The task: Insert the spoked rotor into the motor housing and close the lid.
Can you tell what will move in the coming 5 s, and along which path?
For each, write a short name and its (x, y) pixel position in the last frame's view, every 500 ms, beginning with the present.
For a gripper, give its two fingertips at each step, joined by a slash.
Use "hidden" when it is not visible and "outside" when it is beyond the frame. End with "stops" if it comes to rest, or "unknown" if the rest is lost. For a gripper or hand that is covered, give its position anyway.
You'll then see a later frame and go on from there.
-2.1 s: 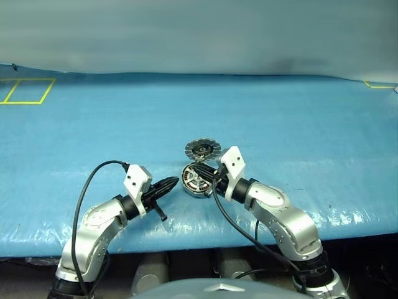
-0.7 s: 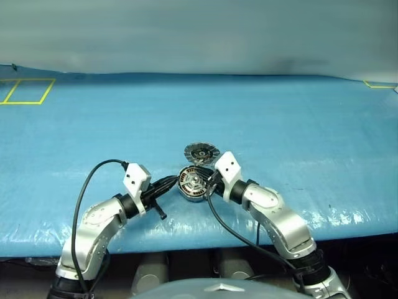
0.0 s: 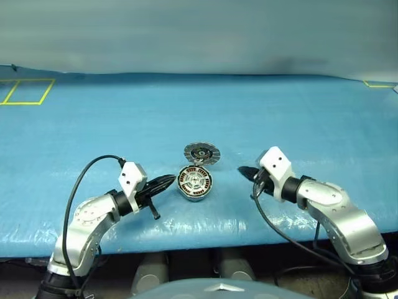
round metal motor lid: (202, 153) (203, 153) (201, 157) (197, 174) (194, 180) (195, 178) (195, 179) stops
left gripper: (175, 175)/(176, 178) (180, 179)/(181, 182) (178, 188)/(180, 189) (178, 189)/(179, 192) (178, 190)/(179, 192) (177, 191)/(179, 193) (179, 190)/(180, 192) (180, 189)/(181, 191) (180, 190)/(181, 192) (179, 189)/(181, 192) (174, 177)/(176, 179)
right gripper: (238, 169)/(240, 167) (224, 123)/(226, 121) (200, 149)/(201, 146) (196, 170)/(197, 168) (189, 187)/(190, 183) (186, 178)/(191, 170) (183, 176)/(199, 160) (182, 179)/(198, 164) (181, 181)/(195, 166) stops

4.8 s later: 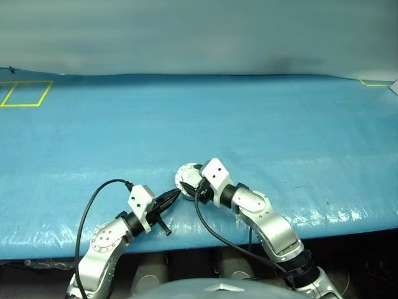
round metal motor housing: (193, 183) (192, 183) (192, 183) (192, 183) (193, 183) (194, 183) (195, 183) (196, 181) (197, 179) (204, 169) (192, 157)
round metal motor lid: (193, 179) (192, 179) (192, 179) (192, 179) (193, 180) (194, 180) (195, 180) (196, 178) (197, 176) (204, 166) (192, 154)
left gripper: (179, 189)/(180, 191) (167, 159)/(169, 161) (174, 167)/(174, 169) (180, 174)/(180, 176) (182, 174)/(181, 176) (183, 175)/(182, 177) (183, 175)/(182, 177) (178, 166)/(177, 168) (171, 154)/(170, 157) (159, 148)/(158, 151) (162, 148)/(163, 156)
right gripper: (180, 181)/(193, 166) (178, 181)/(193, 166) (178, 181)/(193, 166) (178, 181)/(193, 166) (186, 181)/(197, 173) (193, 180)/(202, 182) (200, 179)/(206, 191) (203, 179)/(208, 191) (206, 179)/(209, 191) (213, 174)/(215, 184) (203, 162)/(204, 173)

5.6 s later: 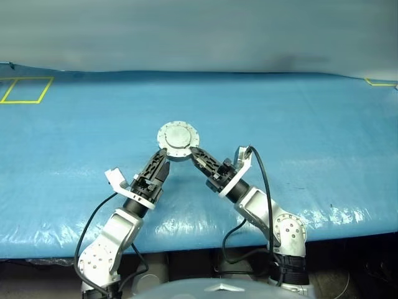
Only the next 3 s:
round metal motor housing: (178, 141) (172, 153) (170, 158) (168, 159) (164, 143) (159, 128) (155, 119)
round metal motor lid: (178, 139) (172, 151) (170, 157) (168, 157) (164, 141) (159, 125) (155, 116)
left gripper: (165, 148)/(169, 162) (169, 149)/(172, 164) (169, 150)/(170, 164) (168, 149)/(168, 164) (166, 133)/(165, 147) (163, 117)/(162, 130) (159, 109)/(159, 121)
right gripper: (190, 147)/(192, 158) (184, 158)/(187, 169) (183, 164)/(187, 173) (182, 173)/(195, 171) (187, 179)/(203, 172) (192, 186)/(212, 174) (194, 191)/(216, 175)

